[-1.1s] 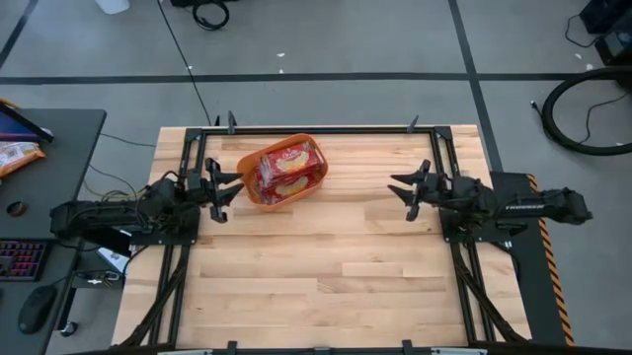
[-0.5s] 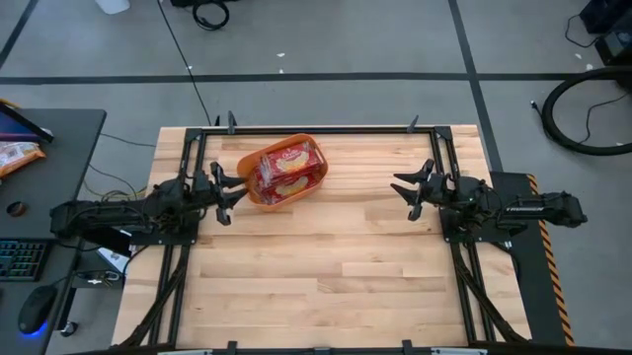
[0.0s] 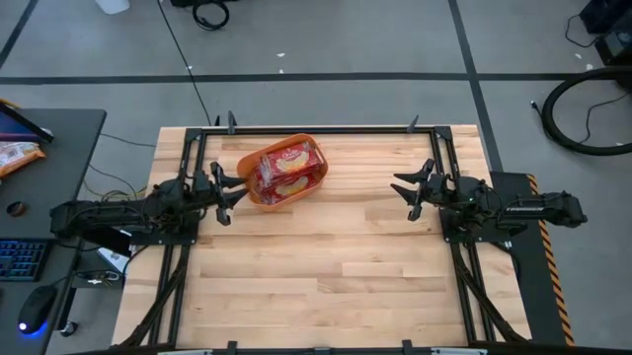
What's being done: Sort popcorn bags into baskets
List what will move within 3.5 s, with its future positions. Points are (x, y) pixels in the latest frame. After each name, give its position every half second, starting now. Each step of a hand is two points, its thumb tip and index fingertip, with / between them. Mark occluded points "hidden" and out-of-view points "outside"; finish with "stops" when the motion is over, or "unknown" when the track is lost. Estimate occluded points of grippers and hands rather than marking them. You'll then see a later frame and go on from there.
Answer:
human hand: outside outside outside outside (2, 332)/(22, 324) (6, 326)/(26, 305) (11, 321)/(33, 294) (8, 323)/(29, 295)

